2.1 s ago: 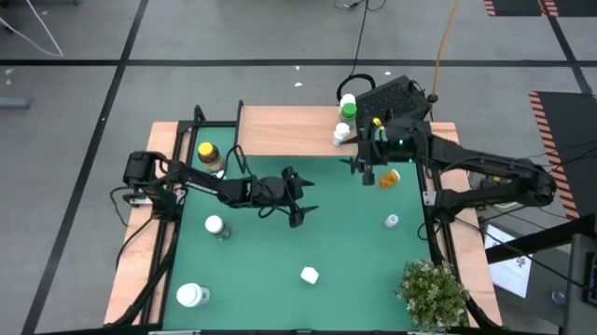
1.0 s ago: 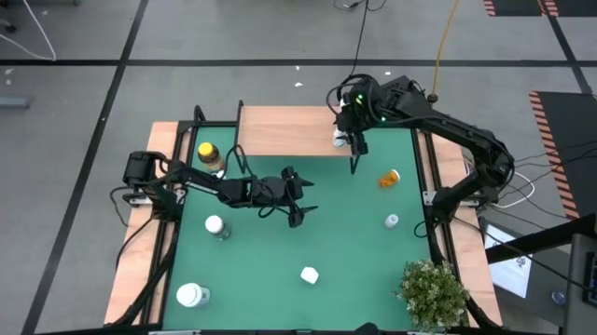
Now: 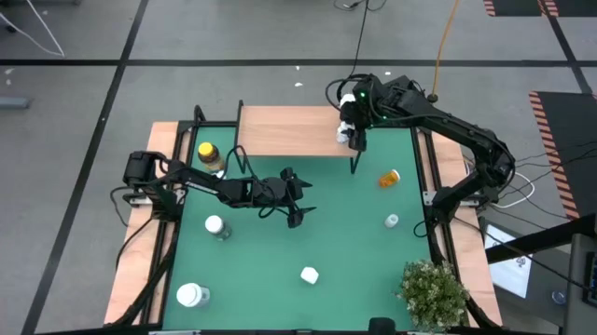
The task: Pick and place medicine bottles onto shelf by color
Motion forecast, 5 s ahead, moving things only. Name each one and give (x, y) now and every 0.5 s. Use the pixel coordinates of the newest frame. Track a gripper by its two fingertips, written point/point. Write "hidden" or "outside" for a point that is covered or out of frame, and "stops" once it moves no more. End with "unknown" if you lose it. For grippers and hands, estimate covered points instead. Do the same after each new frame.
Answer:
robot's right gripper: (341, 132)/(343, 119) (343, 127)/(348, 115) (342, 128)/(347, 117) (348, 129)/(352, 117) (342, 105)/(348, 93) (342, 88)/(348, 79) (351, 91)/(351, 91) (345, 97)/(345, 96) (343, 101)/(343, 101) (344, 102)/(344, 102) (346, 115)/(346, 115)

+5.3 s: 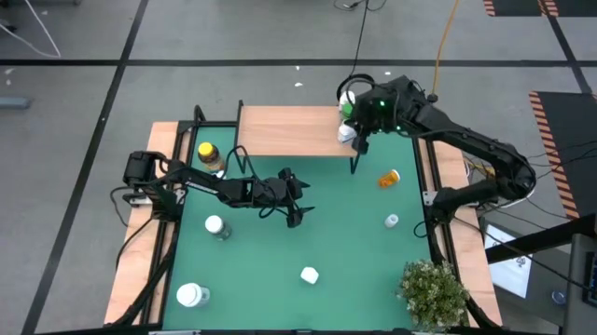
robot's right gripper: (345, 122)/(345, 122) (349, 123)/(349, 123) (347, 126)/(347, 126) (344, 132)/(344, 132) (336, 149)/(336, 149) (328, 145)/(328, 145) (331, 140)/(331, 140) (334, 140)/(334, 140) (336, 140)/(336, 140) (337, 138)/(337, 138) (338, 135)/(338, 135)

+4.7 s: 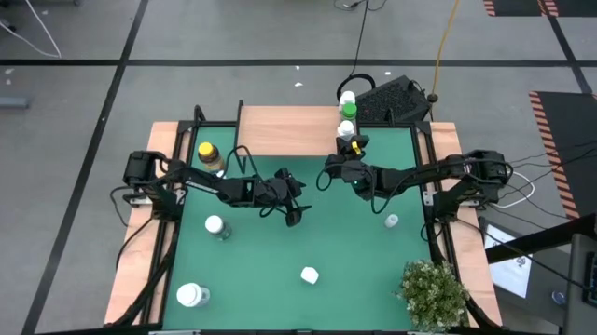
small white bottle: (391, 221) (391, 221) (391, 221) (391, 221) (391, 221) (391, 221) (391, 221) (382, 221) (365, 222) (347, 214) (332, 179)
robot's left gripper: (306, 185)/(311, 205) (306, 185)/(311, 205) (309, 184)/(314, 204) (313, 185)/(317, 206) (320, 186)/(322, 209) (320, 186)/(322, 209) (319, 187)/(321, 210) (318, 188)/(320, 210) (319, 188)/(320, 210) (317, 190)/(319, 212) (303, 190)/(308, 210)
robot's right gripper: (337, 137)/(337, 137) (336, 138)/(336, 138) (337, 155)/(337, 155) (366, 189)/(367, 186) (390, 223)/(393, 213) (392, 222)/(397, 211) (390, 226)/(394, 216) (386, 223)/(388, 217) (367, 226)/(369, 219) (343, 219)/(343, 211) (336, 192)/(336, 184)

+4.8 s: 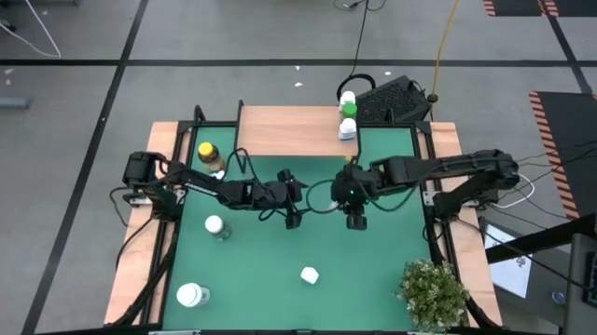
small white bottle: (337, 203) (325, 144) hidden hidden hidden (325, 111) stops
robot's left gripper: (308, 187)/(312, 208) (295, 192)/(301, 211) (294, 193)/(299, 213) (292, 194)/(297, 213) (291, 196)/(296, 216) (291, 197)/(296, 216) (292, 196)/(297, 215) (295, 195)/(300, 215) stops
robot's right gripper: (339, 208)/(339, 199) (325, 151)/(326, 142) (321, 107)/(324, 100) (324, 111)/(327, 104) (325, 113)/(328, 105) (325, 112)/(329, 103) (347, 129)/(350, 118) (388, 150)/(393, 139) (404, 187)/(407, 176) (392, 190)/(394, 180) (390, 188)/(388, 178)

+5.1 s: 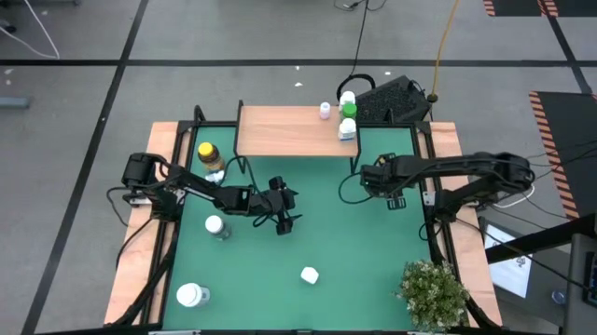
robot's right gripper: (389, 186)/(387, 176) (385, 187)/(383, 177) (385, 186)/(383, 176) (383, 191)/(382, 181) (386, 192)/(386, 183) (387, 204)/(387, 194) (381, 207)/(381, 201) (373, 205)/(374, 200) (377, 210)/(380, 203) (380, 188)/(387, 181) (377, 177)/(389, 168)

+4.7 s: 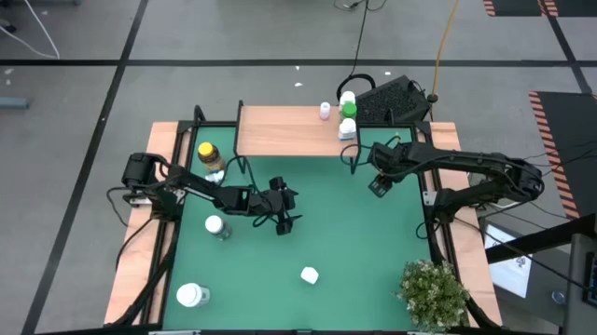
orange bottle with white cap: hidden (385, 183) (384, 183) (364, 185) (345, 197) (328, 211) (320, 215) (320, 212) (319, 208) (318, 204) (317, 203)
robot's left gripper: (298, 194)/(302, 215) (298, 195)/(301, 215) (298, 195)/(301, 215) (299, 197)/(303, 218) (312, 206)/(314, 228) (317, 208)/(318, 233) (319, 202)/(321, 227) (322, 200)/(324, 222) (321, 203)/(323, 215) (320, 195)/(323, 207) (319, 195)/(321, 208)
robot's right gripper: (381, 181)/(388, 175) (377, 177)/(392, 167) (378, 186)/(390, 179) (360, 191)/(367, 184) (327, 227)/(326, 214) (316, 223)/(316, 210) (312, 220)/(313, 207) (312, 220)/(313, 206) (320, 214)/(322, 198) (329, 212)/(329, 190) (314, 211)/(314, 190)

